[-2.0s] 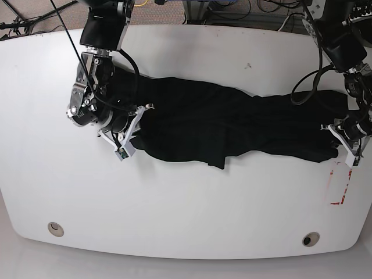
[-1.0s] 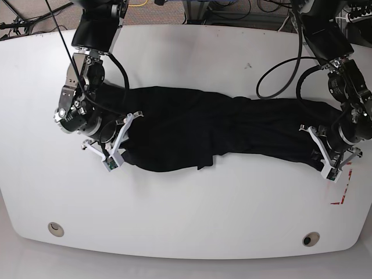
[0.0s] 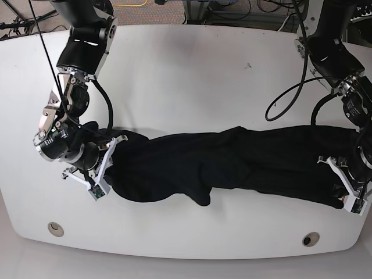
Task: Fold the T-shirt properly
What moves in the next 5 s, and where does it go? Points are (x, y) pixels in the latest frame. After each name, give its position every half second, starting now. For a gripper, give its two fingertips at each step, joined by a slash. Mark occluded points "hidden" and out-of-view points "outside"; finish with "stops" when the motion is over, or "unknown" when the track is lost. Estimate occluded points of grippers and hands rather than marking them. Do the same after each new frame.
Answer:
black T-shirt: (218, 164) (206, 209) (206, 244) (206, 254) (212, 270) (195, 221) (193, 177) (201, 133) (208, 105) (205, 102) (171, 132)
robot's left gripper: (335, 199)/(334, 199) (334, 234)/(332, 234) (347, 275)/(346, 275) outside outside (330, 250)/(329, 250) (320, 208)/(319, 208) (311, 155)/(309, 154) (308, 124)/(306, 124) (324, 126)/(323, 125) (347, 179)/(346, 179)
robot's right gripper: (114, 174)/(111, 175) (93, 220)/(90, 222) (77, 267)/(74, 269) (74, 277)/(71, 278) outside (61, 238)/(59, 239) (74, 188)/(71, 189) (90, 133)/(88, 134) (96, 106)/(94, 107) (101, 112)/(99, 113) (75, 157)/(72, 158)

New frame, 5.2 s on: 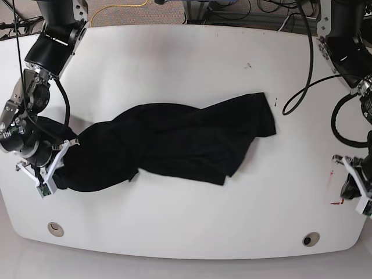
black T-shirt: (157, 144) (153, 153) stops
robot's left gripper: (344, 201)/(343, 200) (334, 212)/(333, 212) (321, 211)/(320, 211) (280, 207)/(268, 200) (291, 184)/(279, 178) (289, 184)/(278, 178) (289, 182)/(278, 177) (289, 182)/(278, 177) (289, 182)/(278, 176) (289, 182)/(278, 176) (288, 178)/(277, 172)
robot's right gripper: (68, 174)/(63, 175) (76, 185)/(70, 187) (71, 191)/(66, 192) (73, 189)/(69, 190) (90, 169)/(86, 170) (80, 174)/(76, 175) (63, 159)/(47, 160) (67, 136)/(48, 138) (68, 125)/(50, 126) (67, 124)/(50, 124) (56, 124)/(39, 123)

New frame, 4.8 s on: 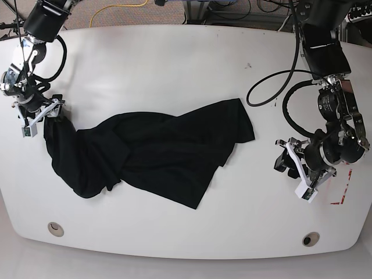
robot's left gripper: (288, 179)/(277, 173) (288, 177)/(276, 171) (288, 177)/(277, 171) (287, 176)/(276, 170) (287, 176)/(276, 170) (287, 176)/(276, 170) (287, 176)/(276, 170) (287, 176)/(276, 170) (284, 172)/(274, 167) (263, 173)/(239, 165) (259, 149)/(236, 144)
robot's right gripper: (61, 123)/(44, 122) (53, 124)/(36, 124) (49, 123)/(32, 122) (45, 121)/(29, 120) (52, 130)/(34, 129) (53, 132)/(37, 129) (54, 130)/(39, 127) (46, 127)/(42, 126) (43, 126)/(42, 126) (47, 130)/(46, 130) (47, 129)/(45, 129)

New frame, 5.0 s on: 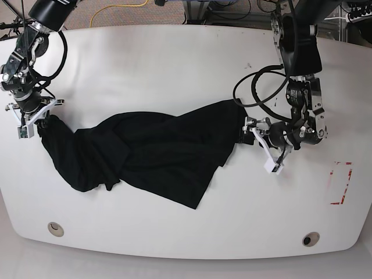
black T-shirt: (149, 152) (149, 152) (149, 152) (149, 152) (159, 150) (171, 145) (174, 144) (175, 143) (177, 138) (178, 147) (179, 172)
robot's left gripper: (259, 149)/(236, 144) (260, 144)/(237, 137) (239, 141)/(222, 136) (231, 136)/(230, 136) (251, 133)/(248, 132) (267, 127)/(264, 126) (275, 122)/(272, 121) (277, 120)/(276, 120) (297, 136)/(296, 136) (312, 154)/(312, 153) (333, 182)/(333, 182)
robot's right gripper: (47, 129)/(45, 129) (47, 129)/(46, 129) (47, 129)/(46, 129) (47, 129)/(46, 129) (47, 129)/(45, 129) (47, 129)/(46, 129) (48, 128)/(47, 128) (48, 128)/(47, 128) (44, 134)/(43, 134) (34, 154)/(32, 154) (25, 185)/(24, 185)

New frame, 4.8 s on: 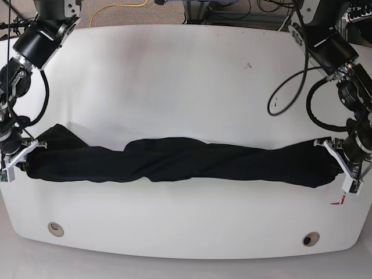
black T-shirt: (180, 161) (177, 188) (182, 191) (186, 193) (186, 179) (182, 142) (189, 118) (192, 105) (194, 103) stops
robot's left gripper: (329, 176)/(329, 176) (335, 210)/(334, 210) (347, 245)/(347, 245) (363, 248)/(363, 248) (320, 185)/(320, 185) (310, 115)/(309, 115) (320, 78)/(319, 78) (333, 75)/(332, 74) (333, 74)/(333, 74) (336, 72)/(336, 72) (338, 72)/(337, 72)
robot's right gripper: (27, 171)/(25, 171) (17, 210)/(16, 210) (11, 254)/(10, 254) (10, 259)/(9, 259) (31, 196)/(29, 196) (55, 128)/(54, 129) (62, 97)/(61, 97) (67, 86)/(65, 86) (70, 83)/(69, 83) (84, 87)/(55, 92) (81, 131)/(51, 132)

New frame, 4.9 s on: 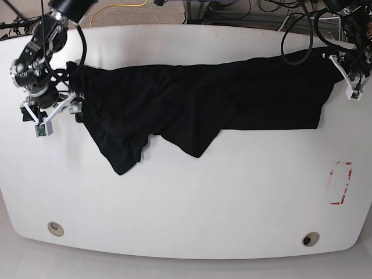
black T-shirt: (196, 102) (196, 102) (196, 102) (196, 102) (196, 102) (195, 103) (186, 108) (174, 128) (172, 167) (176, 211) (179, 247)
robot's left gripper: (338, 74)/(338, 73) (335, 70)/(335, 70) (334, 70)/(333, 70) (334, 70)/(333, 70) (330, 71)/(330, 71) (331, 76)/(330, 76) (330, 91)/(330, 91) (326, 131)/(325, 130) (336, 180)/(335, 180) (351, 230)/(351, 230) outside
robot's right gripper: (80, 122)/(49, 125) (95, 150)/(68, 150) (106, 148)/(82, 147) (115, 147)/(91, 147) (124, 148)/(105, 149) (115, 146)/(114, 146) (96, 153)/(95, 153) (77, 182)/(77, 182) (60, 218)/(60, 218) (47, 256)/(47, 256) outside

